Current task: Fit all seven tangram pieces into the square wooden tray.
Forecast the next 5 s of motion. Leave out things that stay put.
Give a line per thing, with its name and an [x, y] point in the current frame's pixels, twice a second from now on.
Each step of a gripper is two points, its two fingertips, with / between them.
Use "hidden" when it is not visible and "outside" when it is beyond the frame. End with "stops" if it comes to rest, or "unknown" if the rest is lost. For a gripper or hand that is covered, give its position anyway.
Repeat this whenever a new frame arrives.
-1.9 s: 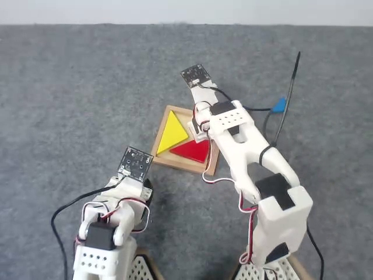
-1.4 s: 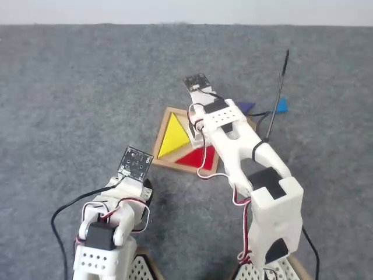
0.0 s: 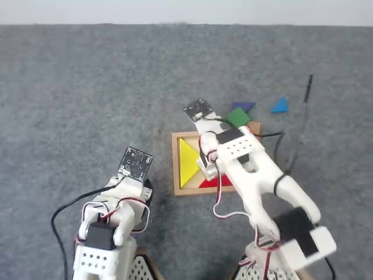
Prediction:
square wooden tray: [205, 162] [205, 162] [205, 162] [205, 162] [205, 162] [205, 163] [205, 167] [209, 170] [212, 165] [214, 164] [221, 164]
large yellow triangle: [188, 163] [188, 162] [188, 162] [188, 163] [188, 163] [188, 164] [188, 166] [193, 161] [196, 155] [199, 153] [205, 153]
large red triangle: [221, 175] [213, 171] [213, 171] hidden hidden hidden hidden [221, 172] [224, 163] [226, 161] [231, 158]
right gripper: [214, 173]/[219, 171] [203, 167]/[209, 164] [203, 171]/[207, 167] [205, 175]/[209, 171] [208, 179]/[210, 174] [210, 182]/[212, 177] [210, 182]/[212, 177] [213, 176]/[215, 171] [215, 167]/[218, 162] [217, 165]/[220, 160] [223, 162]/[226, 157]

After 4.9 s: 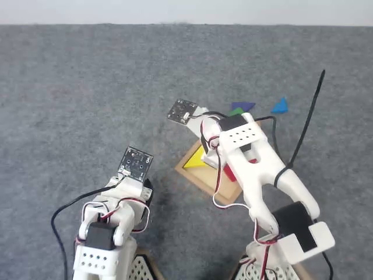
square wooden tray: [221, 164] [221, 164] [221, 164] [221, 164] [221, 164] [221, 164] [221, 164] [219, 163] [210, 156] [203, 151] [205, 153]
large yellow triangle: [205, 153] [205, 153] [205, 153] [205, 153] [205, 153] [205, 153] [205, 153] [203, 152] [193, 149] [184, 147] [186, 150]
large red triangle: [231, 159] [231, 152] [231, 152] [230, 151] [230, 150] [230, 150] [230, 150] [227, 147] [216, 141] [207, 136] [209, 138]
right gripper: [223, 163]/[226, 159] [224, 156]/[228, 151] [228, 156]/[231, 152] [232, 169]/[237, 166] [234, 161]/[239, 158] [244, 168]/[250, 166] [255, 175]/[260, 174] [247, 167]/[252, 165] [223, 157]/[228, 154] [211, 163]/[216, 160] [221, 176]/[225, 172]

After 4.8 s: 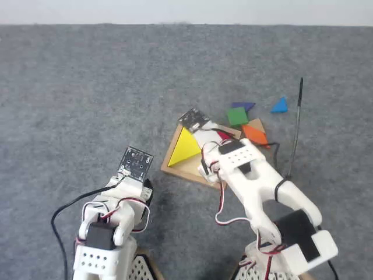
square wooden tray: [203, 151] [208, 157] [212, 161] [210, 161] [208, 160] [203, 164] [197, 173] stops
large yellow triangle: [184, 147] [190, 155] [194, 161] [192, 163] [190, 164] [186, 170] [180, 178] stops
large red triangle: [207, 136] [210, 141] [211, 144] [207, 144] [203, 143] [197, 148] [191, 156] stops
orange parallelogram: [256, 137] [256, 137] [256, 137] hidden hidden hidden hidden [258, 139] [256, 137] [259, 139] [264, 145]
right gripper: [216, 177]/[221, 173] [227, 174]/[232, 171] [236, 171]/[241, 168] [237, 167]/[242, 165] [238, 164]/[243, 161] [234, 165]/[239, 163] [227, 170]/[233, 167] [254, 131]/[261, 128] [250, 128]/[265, 121] [249, 137]/[263, 129] [254, 141]/[268, 134]

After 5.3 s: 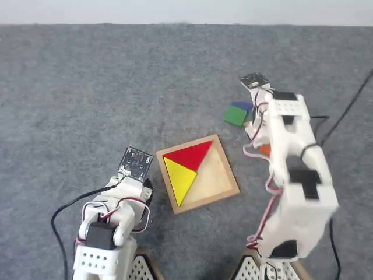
orange parallelogram: [269, 152] hidden hidden [270, 157] [258, 155] hidden hidden [208, 169] [212, 160] [213, 163] hidden
right gripper: [260, 147]/[273, 139] [262, 160]/[276, 150] [265, 158]/[279, 150] [262, 155]/[275, 149] [242, 162]/[254, 155] [223, 174]/[232, 164] [207, 182]/[214, 171] [201, 172]/[215, 165] [205, 161]/[219, 157] [206, 165]/[220, 159] [210, 171]/[222, 166]

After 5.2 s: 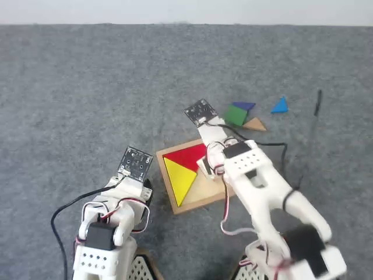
right gripper: [212, 174]/[223, 168] [215, 168]/[227, 162] [237, 139]/[251, 135] [244, 128]/[261, 123] [246, 120]/[263, 126] [247, 116]/[263, 129] [250, 117]/[261, 129] [251, 123]/[262, 129] [227, 142]/[237, 139] [207, 157]/[216, 151] [202, 167]/[209, 159]

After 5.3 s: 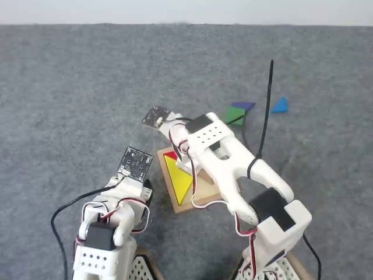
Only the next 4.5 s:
orange parallelogram: hidden [216, 158] [216, 157] [215, 152] stops
small tan triangle: [206, 176] hidden hidden hidden hidden [207, 159] stops
right gripper: [199, 173]/[205, 164] [203, 184]/[210, 175] [206, 187]/[213, 178] [207, 178]/[215, 171] [220, 158]/[229, 153] [239, 132]/[249, 128] [233, 117]/[248, 115] [228, 108]/[246, 108] [213, 119]/[230, 116] [211, 121]/[228, 117]

